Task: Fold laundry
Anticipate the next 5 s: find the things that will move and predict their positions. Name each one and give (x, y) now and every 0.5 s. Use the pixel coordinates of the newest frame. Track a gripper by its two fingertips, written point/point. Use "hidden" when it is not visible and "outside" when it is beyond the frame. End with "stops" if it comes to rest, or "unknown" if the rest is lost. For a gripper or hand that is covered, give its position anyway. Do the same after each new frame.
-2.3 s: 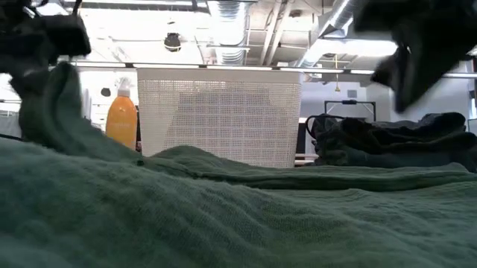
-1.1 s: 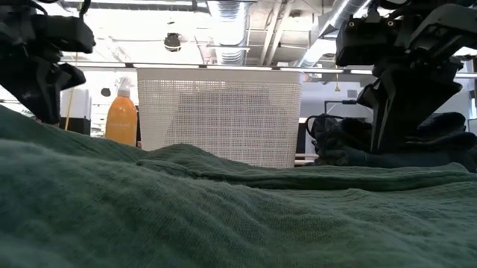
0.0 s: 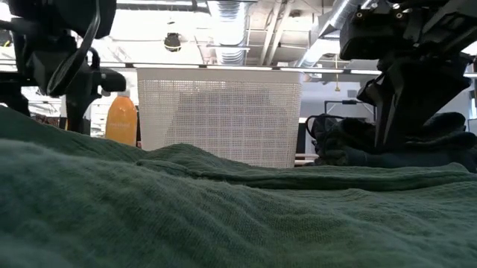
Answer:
left gripper: (31, 128)/(76, 140) (54, 136)/(79, 141) (70, 141)/(80, 140) (68, 133)/(75, 132) (78, 124)/(83, 123) (55, 117)/(60, 116) (28, 69)/(34, 68) outside outside outside outside
right gripper: (375, 148)/(383, 149) (378, 154)/(386, 156) (389, 163)/(397, 165) (422, 179)/(432, 180) (423, 173)/(433, 173) (396, 130)/(404, 131) (442, 82)/(447, 87) outside outside outside outside

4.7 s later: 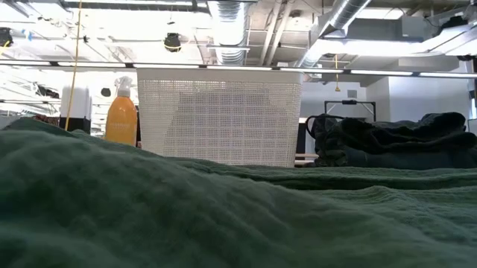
green button shirt: (224, 205) (224, 205) (224, 205) (224, 205) (224, 204) (236, 121) (238, 121) (230, 143) (223, 158) (220, 167) (220, 168)
left gripper: outside outside outside outside outside outside (45, 19)/(52, 15) (51, 57)/(58, 54) (58, 91)/(65, 88) (66, 103)/(72, 101) outside
right gripper: outside outside outside outside outside outside outside outside (399, 121)/(406, 122) (394, 105)/(401, 105) (402, 80)/(409, 83)

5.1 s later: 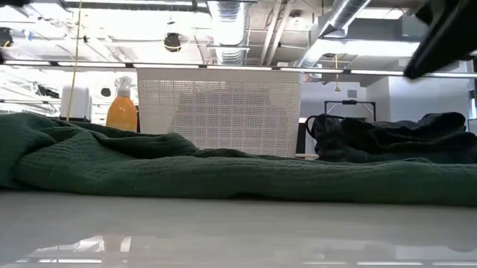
green button shirt: (220, 168) (220, 168) (220, 168) (220, 169) (220, 171) (207, 166) (205, 165) (208, 170) (214, 176) (220, 180) (220, 180)
right gripper: (405, 74)/(411, 78) (386, 128)/(393, 133) (381, 145)/(388, 150) (394, 160)/(405, 165) (420, 174)/(436, 179) (427, 166)/(440, 170) (447, 183)/(463, 190) outside outside outside outside

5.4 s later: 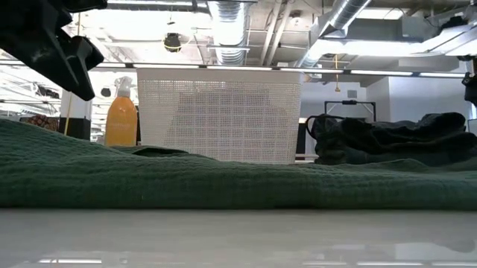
green button shirt: (220, 180) (251, 173) (257, 150) (272, 142) (250, 145) (186, 149) (190, 161) (183, 161) (176, 162) (184, 162) (216, 161)
left gripper: (86, 100)/(94, 97) (155, 116)/(162, 111) (263, 150)/(272, 142) (274, 98)/(281, 93) (130, 48)/(135, 42) (110, 37)/(113, 33) (113, 38)/(116, 33) (121, 76)/(126, 72) (129, 115)/(136, 111) (135, 128)/(144, 123) (139, 102)/(149, 96)
right gripper: outside (468, 52)/(475, 55) outside outside outside (126, 31)/(140, 33) (240, 10)/(249, 39) (259, 60)/(311, 96) (279, 109)/(373, 154) (291, 138)/(410, 188) outside

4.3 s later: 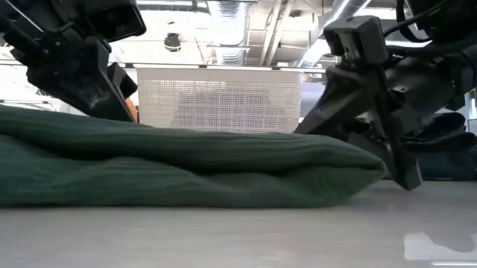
green button shirt: (171, 162) (204, 161) (236, 160) (267, 127) (297, 86) (328, 45) (358, 36) (346, 56) (359, 73) (374, 93) (399, 107)
left gripper: (134, 138)/(142, 134) (138, 112)/(147, 107) (141, 87)/(152, 80) (145, 87)/(155, 80) (150, 94)/(158, 87) (154, 101)/(160, 95) (197, 112)/(201, 107) (212, 113)/(216, 108) (216, 111)/(220, 106) (220, 105)/(224, 99) (226, 98)/(229, 93)
right gripper: (291, 138)/(410, 188) outside outside outside outside outside outside (355, 10)/(362, 10) (358, 28)/(365, 29) (384, 65)/(391, 66) (413, 100)/(421, 101)

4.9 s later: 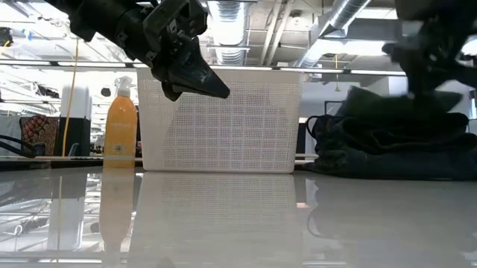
green button shirt: (399, 106) (401, 110) (402, 113) (403, 116) stops
black garment: (227, 129) (227, 129) (227, 129) (227, 129) (227, 129) (227, 129) (227, 129) (227, 129) (227, 129) (230, 120) (238, 83)
left gripper: (226, 98)/(230, 92) (225, 99)/(229, 94) (224, 100)/(228, 95) (222, 101)/(226, 96) (218, 106)/(222, 101) (212, 111)/(216, 106) (205, 113)/(209, 108) (197, 117)/(202, 111) (194, 119)/(199, 113) (196, 120)/(201, 115) (203, 118)/(208, 113)
right gripper: (416, 103)/(425, 103) (401, 89)/(408, 89) (386, 75)/(391, 75) (365, 102)/(371, 103) (391, 97)/(397, 98) (395, 87)/(401, 88) (306, 32)/(312, 34) (263, 57)/(272, 59) (248, 98)/(258, 99) (242, 89)/(250, 90) (271, 1)/(279, 2)

